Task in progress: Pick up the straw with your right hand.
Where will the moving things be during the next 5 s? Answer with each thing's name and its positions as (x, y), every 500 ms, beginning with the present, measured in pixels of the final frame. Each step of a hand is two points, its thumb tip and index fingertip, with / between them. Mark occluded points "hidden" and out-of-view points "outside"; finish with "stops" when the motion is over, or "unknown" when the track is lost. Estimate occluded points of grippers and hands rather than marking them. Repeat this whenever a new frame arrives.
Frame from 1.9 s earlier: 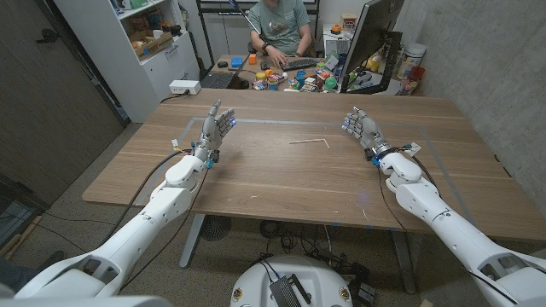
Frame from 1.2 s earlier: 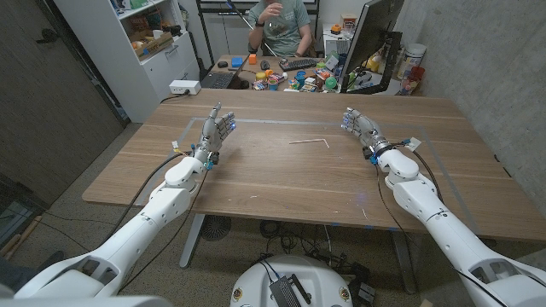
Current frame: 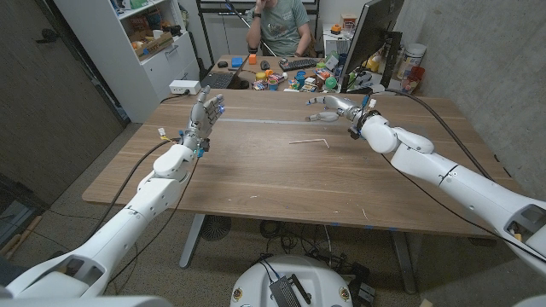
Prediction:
left robot hand: (208, 86)/(222, 96) (204, 78)/(217, 86) (203, 61)/(216, 70) (208, 46)/(220, 56) (213, 42)/(224, 52) (217, 40)/(229, 51) (222, 38)/(233, 49) (225, 36)/(236, 47) (228, 34)/(238, 44) stops
right robot hand: (305, 119)/(306, 102) (295, 124)/(291, 107) (291, 131)/(283, 112) (291, 135)/(284, 118) (295, 137)/(288, 122) (298, 139)/(293, 126) (302, 141)/(298, 129) (305, 143)/(301, 131) (307, 144)/(303, 133) stops

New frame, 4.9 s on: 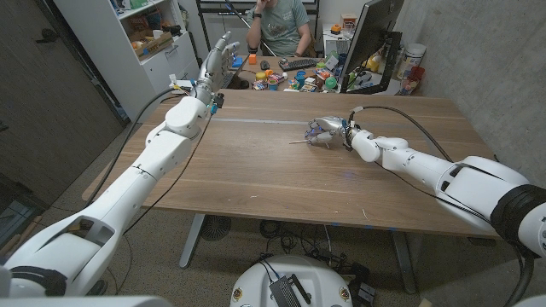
pink bendy straw: (311, 142) (311, 141) (311, 141) (311, 141) (311, 140) (311, 140) (311, 140) (312, 140) (313, 135) (314, 129) (315, 121)
right robot hand: (307, 142)/(305, 136) (309, 142)/(308, 132) (310, 142)/(310, 128) (311, 142)/(311, 127) (311, 142)/(311, 125) (311, 141)/(310, 124) (311, 141)/(310, 124) (312, 141)/(312, 125) (314, 136)/(313, 119) (315, 130)/(313, 111) (316, 121)/(312, 101)
human hand on the left: (266, 3)/(268, 0) (266, 3)/(268, 0) (266, 3)/(268, 0) (266, 3)/(268, 0) (266, 3)/(268, 0) (266, 3)/(269, 0) (269, 4)/(275, 2) (284, 48)/(284, 53) (286, 58)/(285, 64) stops

